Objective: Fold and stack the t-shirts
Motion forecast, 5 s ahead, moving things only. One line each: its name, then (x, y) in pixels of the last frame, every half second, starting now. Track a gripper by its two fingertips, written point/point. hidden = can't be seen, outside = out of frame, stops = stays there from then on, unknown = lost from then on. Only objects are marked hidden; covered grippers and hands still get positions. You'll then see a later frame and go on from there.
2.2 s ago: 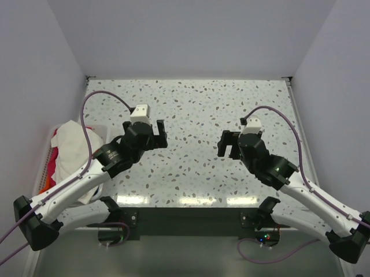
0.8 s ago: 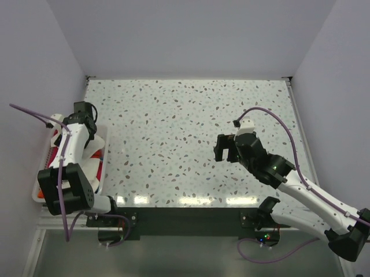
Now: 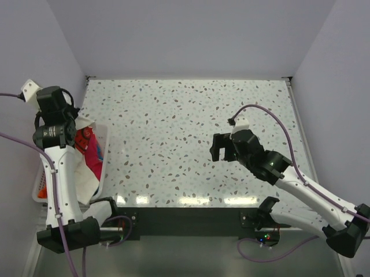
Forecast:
white t-shirt with red Coca-Cola print: (79, 155) (121, 117) (160, 109) (166, 120) (165, 122) (166, 122) (174, 125) (184, 128) (182, 124) (201, 130) (209, 139)
robot's left gripper: (68, 110)/(68, 110) (113, 73)/(113, 73) (158, 77)/(158, 77) (148, 104)/(161, 98) (131, 133)/(140, 128) (132, 145)/(142, 139) (135, 135)/(135, 135) (130, 125)/(130, 125) (134, 110)/(134, 110) (116, 90)/(116, 90) (151, 106)/(153, 106)
robot's right gripper: (211, 149)/(231, 146) (212, 134)/(234, 131) (214, 129)/(236, 128) (206, 131)/(224, 131) (191, 149)/(205, 149) (195, 147)/(198, 148) (223, 129)/(223, 129) (245, 123)/(246, 123) (244, 113)/(245, 113) (257, 103)/(258, 103) (247, 110)/(247, 110)

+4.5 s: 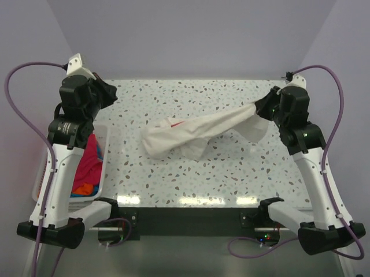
white t-shirt with red Coca-Cola print: (203, 131) (209, 140) (212, 143) (210, 140) (194, 128) (184, 137) (183, 143) stops
robot's left gripper: (115, 88)/(115, 88) (155, 112)/(158, 111) (158, 148)/(172, 147) (166, 147)/(166, 147) (135, 103)/(135, 103) (135, 90)/(136, 90) (133, 106)/(145, 101) (141, 160)/(150, 157) (144, 170)/(155, 167) (150, 168)/(155, 166) (153, 163)/(153, 163)
robot's right gripper: (258, 102)/(258, 102) (248, 111)/(248, 111) (249, 114)/(249, 115) (249, 116)/(249, 117) (271, 105)/(271, 106) (254, 101)/(257, 102) (240, 108)/(250, 113) (240, 129)/(246, 132) (238, 131)/(244, 134) stops

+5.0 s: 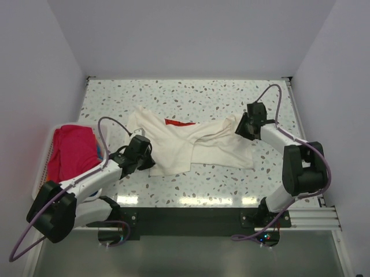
white t-shirt with red Coca-Cola print: (184, 144) (184, 143) (186, 143) (186, 141) (182, 134) (180, 77) (177, 60) (187, 127) (187, 129) (186, 126) (186, 123)
robot's left gripper: (154, 162)/(154, 162) (154, 159)/(154, 159) (150, 149)/(150, 149) (126, 111)/(126, 111) (124, 86)/(124, 86) (136, 5)/(136, 5) (100, 16)/(100, 16) (127, 142)/(127, 142) (129, 149)/(129, 149) (134, 125)/(134, 125) (135, 113)/(135, 113)
robot's right gripper: (237, 133)/(243, 135) (238, 135)/(243, 137) (242, 132)/(242, 132) (257, 106)/(257, 106) (253, 94)/(253, 94) (243, 33)/(243, 33) (262, 60)/(262, 60) (244, 151)/(244, 151) (246, 160)/(246, 160) (248, 150)/(248, 150) (248, 147)/(248, 147)

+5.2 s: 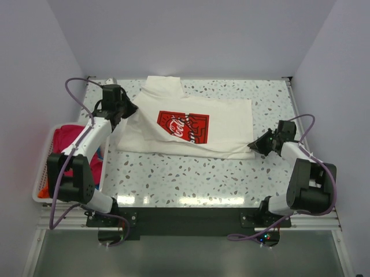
robot's left gripper: (136, 108)/(136, 108) (137, 108)/(137, 108) (129, 105)/(139, 97) (134, 137)/(141, 131) (134, 144)/(141, 139) (134, 145)/(141, 140) stops
robot's right gripper: (249, 145)/(249, 145) (249, 142)/(251, 144) (255, 133)/(259, 138) (243, 144)/(250, 148) (243, 149)/(251, 152) (246, 151)/(247, 152) (247, 143)/(247, 143) (248, 145)/(252, 147) (247, 148)/(253, 151) (247, 149)/(253, 151) (250, 150)/(250, 150)

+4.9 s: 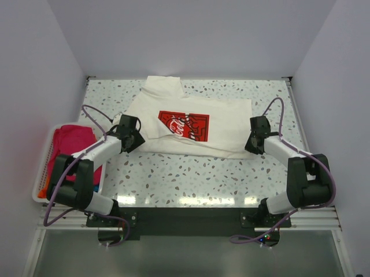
robot's left gripper: (134, 147)/(141, 142) (134, 147)/(141, 142) (133, 148)/(140, 144) (134, 148)/(142, 144) (152, 136)/(158, 134) (166, 135)/(173, 135) (166, 135)/(175, 135) (169, 130)/(175, 130) (173, 129)/(173, 129) (171, 127)/(172, 127) (167, 124)/(171, 124)
robot's right gripper: (250, 150)/(250, 150) (251, 145)/(251, 145) (252, 138)/(252, 138) (248, 129)/(254, 134) (248, 122)/(256, 127) (232, 136)/(241, 140) (229, 141)/(237, 144) (228, 144)/(236, 147) (228, 148)/(237, 150) (229, 150)/(238, 153) (230, 151)/(241, 154)

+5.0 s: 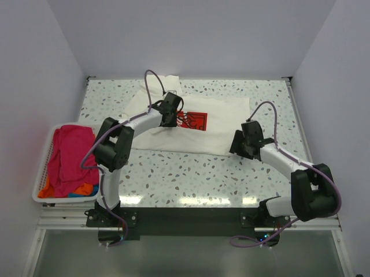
white t-shirt with red Coca-Cola print: (184, 120) (184, 120) (184, 120) (186, 120) (192, 122) (191, 139) stops
robot's left gripper: (167, 124)/(172, 124) (138, 120)/(150, 115) (120, 149)/(130, 142) (122, 146)/(127, 142) (129, 148)/(129, 148) (125, 167)/(128, 164) (134, 102)/(148, 96) (142, 84)/(155, 84) (151, 89)/(161, 90) (155, 88)/(158, 88) (157, 86)/(158, 86)
robot's right gripper: (231, 151)/(241, 154) (240, 149)/(251, 154) (241, 154)/(251, 160) (246, 155)/(248, 157) (261, 152)/(261, 152) (263, 160)/(268, 166) (246, 119)/(259, 127) (245, 113)/(255, 117) (248, 113)/(258, 118) (250, 118)/(260, 122) (250, 117)/(260, 121)

